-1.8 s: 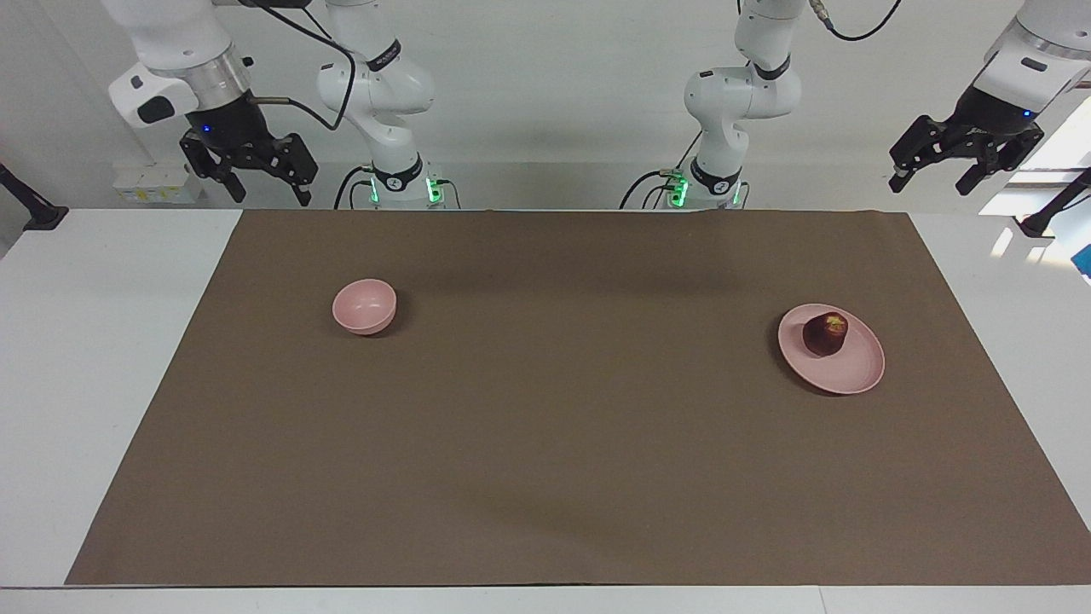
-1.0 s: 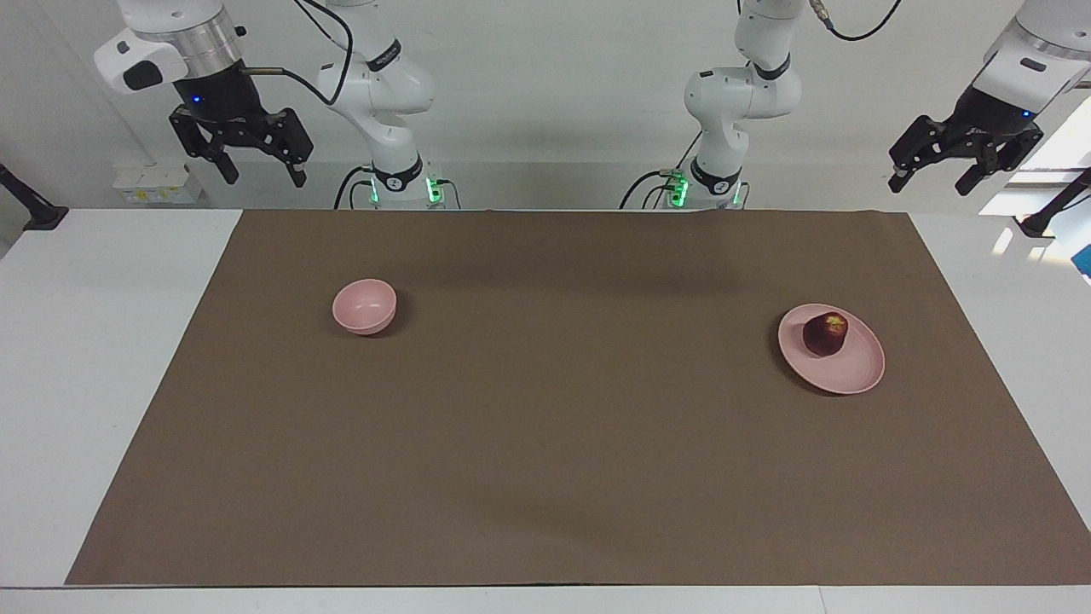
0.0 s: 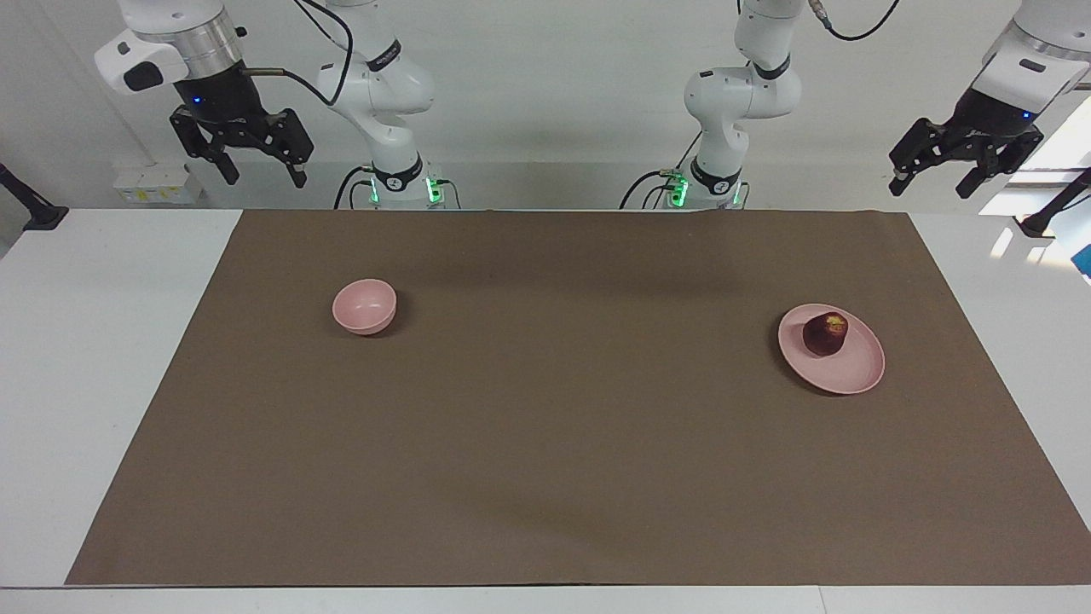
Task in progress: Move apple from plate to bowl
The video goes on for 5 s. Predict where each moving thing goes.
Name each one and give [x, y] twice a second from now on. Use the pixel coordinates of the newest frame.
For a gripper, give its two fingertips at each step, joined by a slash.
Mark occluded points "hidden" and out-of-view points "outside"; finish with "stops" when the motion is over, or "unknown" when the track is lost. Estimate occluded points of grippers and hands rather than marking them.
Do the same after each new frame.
dark red apple: [825, 333] [825, 333] [825, 333] [825, 333] [825, 333] [843, 333] [783, 329] [716, 332] [651, 315] [627, 303] [626, 299]
robot's left gripper: [899, 201]/[961, 202] [865, 265]/[922, 266] [828, 318]/[878, 319] [809, 343]/[854, 342] [806, 341]/[843, 340] [825, 341]/[861, 340] [744, 332]/[777, 338] [664, 327]/[695, 338] [619, 309]/[651, 325] [599, 302]/[631, 319] [596, 303]/[628, 320]
robot's right gripper: [236, 180]/[299, 183] [230, 179]/[292, 183] [268, 199]/[325, 208] [326, 243]/[377, 255] [390, 255]/[433, 269] [458, 258]/[495, 273] [525, 264]/[557, 284] [564, 287]/[584, 317] [586, 302]/[605, 335] [601, 295]/[622, 325] [607, 294]/[629, 321]

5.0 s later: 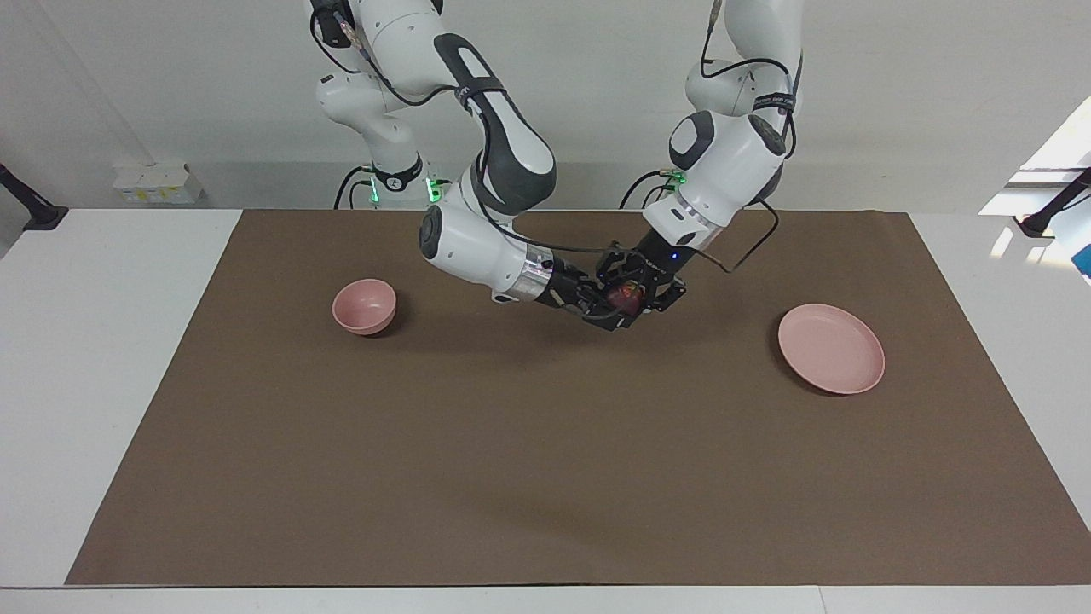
dark red apple: [626, 298] [626, 298] [626, 298] [601, 303] [525, 297] [431, 315] [359, 327] [359, 318] stops
robot's left gripper: [596, 302]/[628, 319] [594, 303]/[626, 320] [595, 298]/[637, 321] [634, 281]/[676, 303] [756, 270]/[812, 283] [890, 207]/[955, 212] [904, 195]/[970, 202] [895, 190]/[958, 197] stops
robot's right gripper: [608, 295]/[629, 321] [609, 298]/[627, 321] [608, 300]/[625, 322] [590, 301]/[608, 323] [515, 297]/[544, 306] [416, 322]/[453, 316] [342, 334]/[382, 329] [345, 319]/[382, 315] [349, 319]/[384, 315] [328, 316]/[375, 312] [281, 296]/[336, 296]

